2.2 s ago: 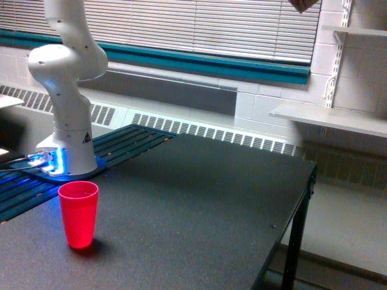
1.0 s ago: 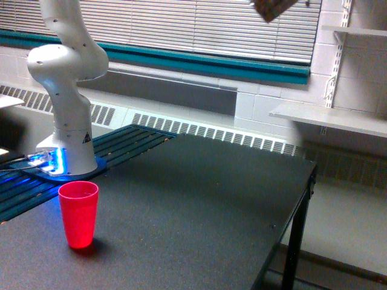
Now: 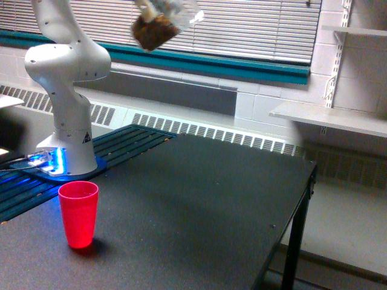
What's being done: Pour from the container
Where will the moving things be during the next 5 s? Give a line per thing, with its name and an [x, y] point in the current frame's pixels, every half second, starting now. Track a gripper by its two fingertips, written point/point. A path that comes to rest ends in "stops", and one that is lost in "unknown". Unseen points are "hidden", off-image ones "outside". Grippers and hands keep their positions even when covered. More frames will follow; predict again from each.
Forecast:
clear plastic jar: [166, 21] [120, 36] [85, 51] [66, 62] [53, 74] [42, 85] [35, 94] [32, 106] [33, 111] stops
brown almonds: [154, 32] [107, 48] [71, 65] [51, 75] [41, 84] [31, 93] [26, 101] [24, 110] [26, 114] [28, 116] [28, 117]
gripper: [162, 26]/[164, 27] [112, 43]/[115, 44] [79, 60]/[83, 61] [57, 71]/[61, 71] [44, 84]/[48, 85] [32, 91]/[36, 92] [26, 99]/[30, 100] [23, 109]/[26, 110] [23, 113]/[27, 114] stops

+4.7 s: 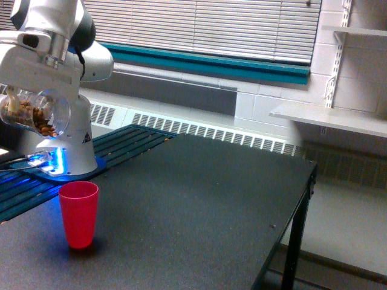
clear plastic jar: [34, 113] [32, 114] [36, 115] [39, 120] [38, 120] [38, 117] [38, 115] [38, 114] [39, 112] [40, 111] [40, 109]
brown almonds: [29, 117] [27, 117] [30, 119] [35, 125] [34, 124] [34, 123] [34, 122] [37, 122] [42, 123] [52, 141] [75, 216]
gripper: [26, 114]/[29, 115] [23, 115]/[26, 116] [27, 117]/[30, 118] [30, 121]/[33, 122] [29, 121]/[32, 122] [29, 118]/[32, 120] [29, 116]/[32, 117] [30, 114]/[33, 115] [31, 113]/[34, 114] [32, 110]/[35, 111] [33, 107]/[36, 109]

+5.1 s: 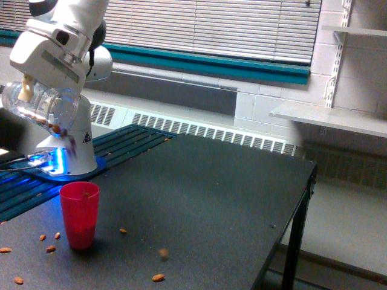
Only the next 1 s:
gripper: [33, 107]/[35, 108] [29, 104]/[31, 105] [25, 102]/[28, 103]

